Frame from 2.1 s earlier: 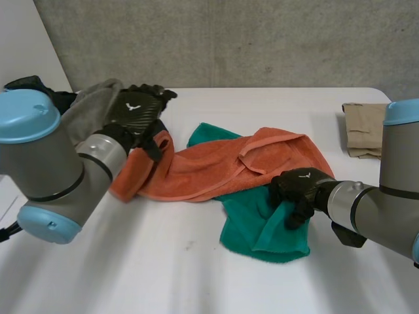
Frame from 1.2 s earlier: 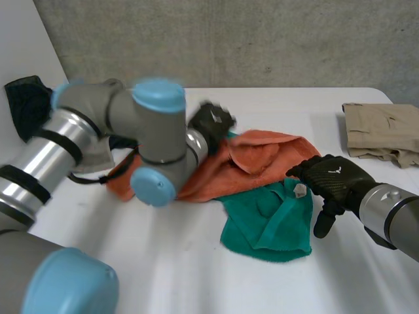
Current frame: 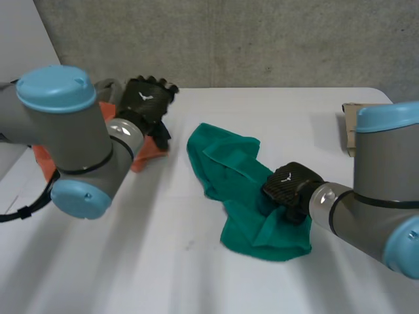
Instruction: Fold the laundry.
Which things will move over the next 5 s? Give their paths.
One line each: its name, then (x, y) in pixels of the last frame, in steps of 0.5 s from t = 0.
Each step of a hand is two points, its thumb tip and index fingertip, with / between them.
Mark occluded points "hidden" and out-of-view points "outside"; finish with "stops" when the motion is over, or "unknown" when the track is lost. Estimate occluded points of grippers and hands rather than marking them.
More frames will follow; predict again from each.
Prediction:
green towel: (247, 195) (231, 201) (215, 207) (208, 177) (214, 144) (231, 166) (221, 164) (219, 122) (223, 114) (226, 141) (229, 169)
left black-gloved robot hand: (164, 148)/(177, 90) (169, 182)/(185, 121) (174, 216)/(194, 151) (183, 176)/(194, 134) (162, 122)/(166, 103) (153, 202)/(169, 161) (191, 184)/(210, 145) (181, 86)/(191, 68) (151, 69)/(163, 50) (140, 115)/(160, 89) (129, 161)/(156, 127)
right black-gloved robot hand: (291, 220)/(270, 203) (282, 202)/(249, 176) (273, 185)/(228, 149) (269, 145)/(238, 120) (296, 128)/(281, 109) (322, 166)/(303, 145) (288, 101)/(270, 75) (301, 67)/(288, 39) (327, 97)/(312, 68) (329, 147)/(307, 113) (330, 197)/(303, 159)

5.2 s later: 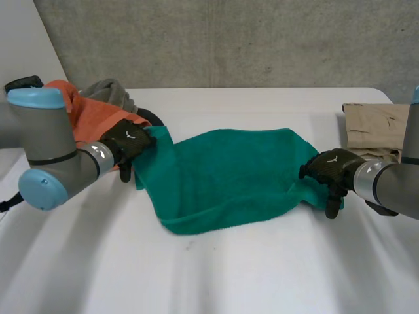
green towel: (230, 181) (226, 181) (221, 181) (215, 184) (214, 183) (218, 165) (222, 137) (227, 109) (232, 178) (241, 188) (245, 177)
left black-gloved robot hand: (125, 180)/(155, 142) (111, 178)/(135, 148) (97, 176)/(114, 154) (73, 193)/(92, 174) (65, 191)/(84, 174) (76, 164)/(91, 149) (90, 136)/(101, 121) (104, 107)/(111, 93) (95, 206)/(109, 189) (108, 190)/(120, 176) (131, 153)/(144, 134)
right black-gloved robot hand: (331, 217)/(301, 177) (330, 212)/(307, 185) (328, 208)/(314, 192) (350, 213)/(324, 186) (340, 207)/(316, 183) (331, 182)/(316, 166) (343, 150)/(330, 134) (354, 118)/(344, 102) (379, 199)/(362, 185) (378, 189)/(363, 176) (350, 171)/(334, 142)

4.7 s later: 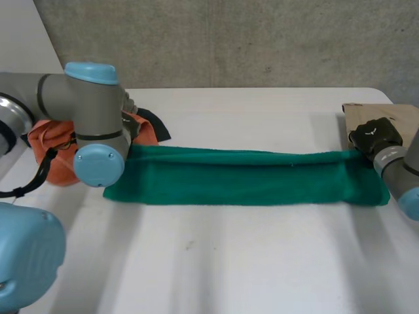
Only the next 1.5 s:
left black-gloved robot hand: (126, 149)/(136, 137) (134, 156)/(150, 131) (139, 151)/(159, 114) (143, 145)/(166, 99)
right black-gloved robot hand: (365, 159)/(354, 145) (340, 179)/(320, 140) (332, 174)/(312, 130) (329, 166)/(312, 120)

